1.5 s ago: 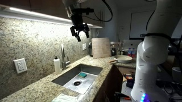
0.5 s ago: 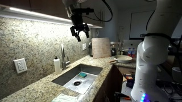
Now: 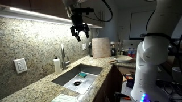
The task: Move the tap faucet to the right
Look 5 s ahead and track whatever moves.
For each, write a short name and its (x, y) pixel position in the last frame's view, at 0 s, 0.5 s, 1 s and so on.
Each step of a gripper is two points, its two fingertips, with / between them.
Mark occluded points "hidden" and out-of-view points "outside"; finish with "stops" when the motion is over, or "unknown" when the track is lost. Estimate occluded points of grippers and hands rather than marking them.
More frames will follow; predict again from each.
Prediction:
gripper: (88, 38)/(80, 41) (87, 38)/(79, 41) (83, 32)/(73, 34) (86, 39)/(77, 42) (93, 53)/(85, 58) (93, 53)/(85, 58) (76, 64)/(66, 71) (67, 71)/(58, 78) (62, 71)/(52, 76) (63, 69)/(53, 73) (65, 66)/(55, 70)

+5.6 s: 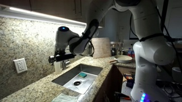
curved steel tap faucet: (64, 57) (64, 57) (64, 57) (64, 57) (64, 57) (64, 57) (64, 57) (65, 57) (67, 56) (68, 56) (68, 56)
gripper: (63, 62)/(53, 65) (62, 56)/(52, 58) (59, 56)/(49, 58) (63, 54)/(54, 56) (66, 54)/(57, 55) (67, 53)/(59, 54) (70, 52)/(62, 53) (73, 53)/(66, 54) (80, 52)/(73, 53) (82, 51)/(76, 51) (82, 54)/(75, 54)

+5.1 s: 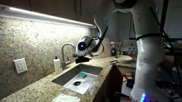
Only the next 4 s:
gripper: (83, 56)/(76, 57) (85, 63)/(78, 66) (92, 67)/(87, 72) (94, 69)/(89, 73) (92, 66)/(87, 70) (91, 72)/(87, 78) (88, 77)/(84, 83) (89, 66)/(85, 71) (93, 58)/(89, 61)

